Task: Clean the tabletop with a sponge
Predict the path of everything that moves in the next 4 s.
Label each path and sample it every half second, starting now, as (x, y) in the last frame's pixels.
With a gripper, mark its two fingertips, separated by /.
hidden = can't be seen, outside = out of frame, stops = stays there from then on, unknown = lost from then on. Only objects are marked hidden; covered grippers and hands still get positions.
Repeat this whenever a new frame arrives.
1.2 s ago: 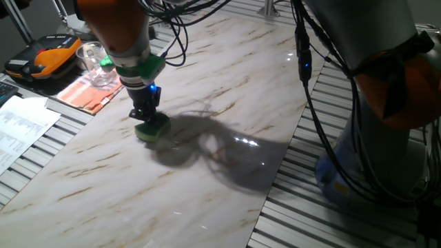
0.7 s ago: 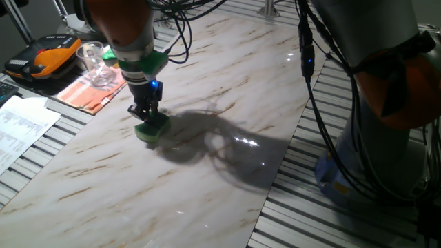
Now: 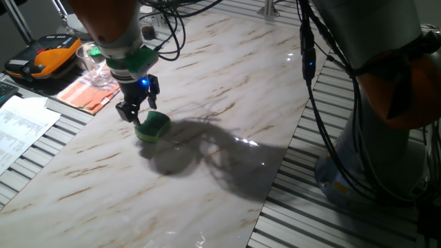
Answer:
gripper: (137, 123)/(152, 108) (142, 120)/(152, 110) (144, 119)/(152, 110) (145, 116)/(154, 106) (147, 113)/(153, 106) (150, 110)/(153, 107) stops

